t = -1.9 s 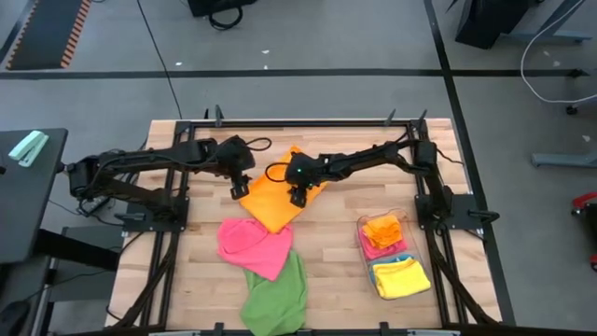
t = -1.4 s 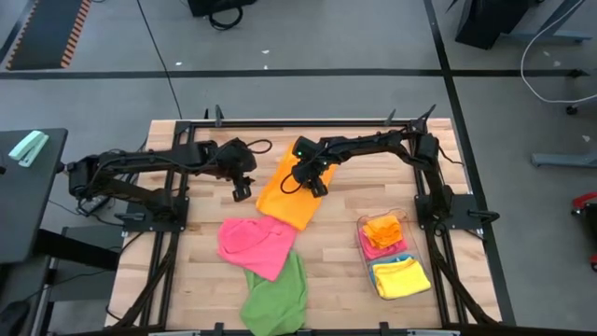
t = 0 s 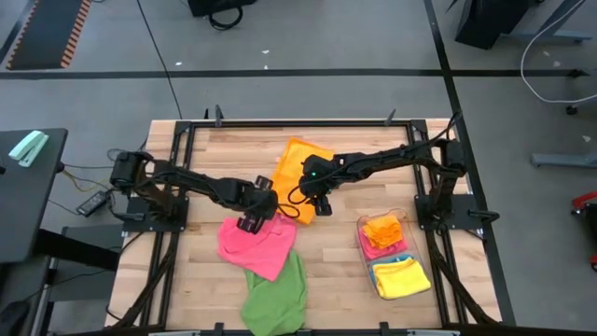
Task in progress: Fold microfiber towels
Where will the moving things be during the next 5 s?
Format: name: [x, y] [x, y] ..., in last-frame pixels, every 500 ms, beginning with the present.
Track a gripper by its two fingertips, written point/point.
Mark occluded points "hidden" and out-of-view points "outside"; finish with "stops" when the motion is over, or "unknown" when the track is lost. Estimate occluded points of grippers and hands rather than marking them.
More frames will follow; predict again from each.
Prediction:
robot's left gripper: [267, 200]/[263, 209] [266, 202]/[264, 207] [264, 193]/[264, 193] [263, 183]/[262, 183] [258, 191]/[258, 192] [252, 198]/[251, 199] [251, 194]/[249, 200] [264, 194]/[264, 199] [261, 196]/[261, 198] stops
robot's right gripper: [306, 204]/[304, 193] [300, 203]/[298, 192] [300, 203]/[298, 192] [300, 209]/[297, 198] [297, 211]/[294, 200] [297, 211]/[294, 200] [300, 210]/[298, 199] [299, 184]/[300, 174] [296, 162]/[298, 153] [301, 161]/[305, 152] [299, 172]/[301, 163]

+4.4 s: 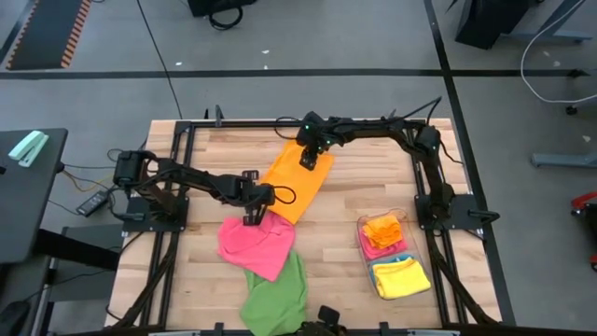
orange microfiber towel: [296, 181] [297, 183] [304, 190] [311, 193] [312, 191] stops
robot's right gripper: [301, 158]/[305, 150] [297, 170]/[300, 161] [311, 191]/[312, 182] [307, 164]/[309, 154] [322, 157]/[325, 150] [333, 152]/[337, 145] [330, 154]/[334, 149] [333, 159]/[337, 153] stops

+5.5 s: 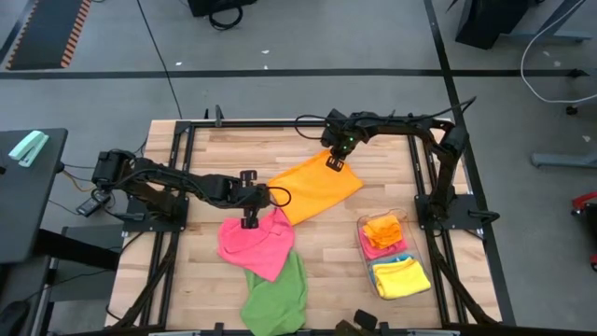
robot's left gripper: [262, 199]/[262, 200] [262, 199]/[262, 200] [262, 199]/[262, 200] [262, 199]/[262, 200] [263, 199]/[263, 200] [272, 192]/[271, 195] [274, 182]/[272, 187] [273, 180]/[272, 184] [272, 180]/[272, 184] [273, 184]/[273, 187] [273, 185]/[273, 188]
robot's right gripper: [334, 156]/[334, 156] [331, 165]/[331, 165] [331, 156]/[331, 156] [331, 148]/[331, 148] [336, 143]/[336, 142] [338, 148]/[341, 141] [329, 160]/[333, 152] [313, 180]/[317, 173] [316, 186]/[321, 178] [322, 184]/[327, 178] [326, 185]/[325, 176]

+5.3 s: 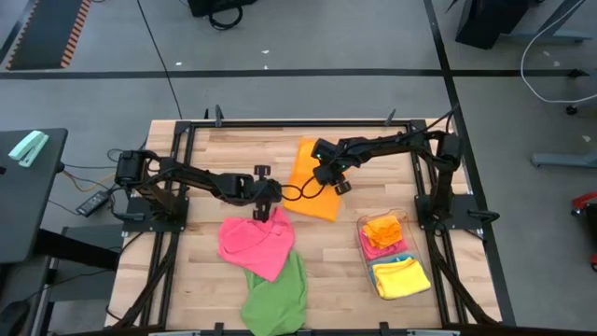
orange microfiber towel: [314, 179] [315, 177] [317, 177] [318, 176] [316, 181] [316, 181] [316, 181] [316, 183] [315, 184] [314, 186] [314, 192]
robot's right gripper: [327, 180]/[323, 172] [318, 176]/[316, 167] [316, 174]/[321, 167] [327, 172]/[330, 164] [323, 172]/[323, 166] [313, 199]/[310, 188] [315, 221]/[311, 210] [319, 216]/[316, 207] [319, 212]/[318, 210] [315, 222]/[315, 221] [314, 230]/[314, 230]

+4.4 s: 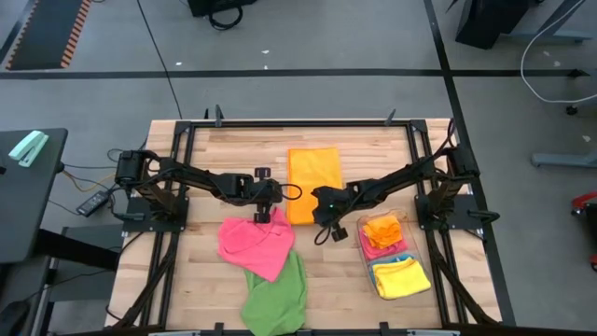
orange microfiber towel: [314, 186] [314, 189] [314, 198] [314, 192] [315, 188] stops
robot's right gripper: [315, 222]/[314, 220] [314, 227]/[314, 226] [315, 229]/[315, 229] [316, 206]/[316, 206] [316, 191]/[316, 190] [316, 193]/[316, 193] [316, 190]/[314, 186] [310, 184]/[307, 175] [324, 192]/[322, 183] [338, 188]/[337, 180] [339, 195]/[338, 190]

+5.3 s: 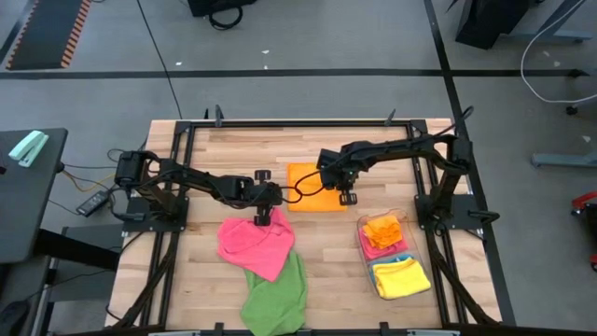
robot's left gripper: [275, 197]/[275, 198] [276, 197]/[276, 198] [280, 196]/[280, 197] [299, 193]/[299, 194] [299, 187]/[299, 188] [299, 187]/[299, 188] [298, 187]/[298, 189] [288, 175]/[289, 179] [284, 164]/[289, 171] [290, 167]/[294, 174] [293, 169]/[293, 170]
robot's right gripper: [339, 188]/[339, 187] [333, 183]/[332, 182] [335, 187]/[334, 183] [333, 185]/[331, 175] [330, 160]/[333, 151] [329, 164]/[333, 158] [328, 165]/[329, 164] [329, 163]/[329, 162] [325, 165]/[325, 165] stops

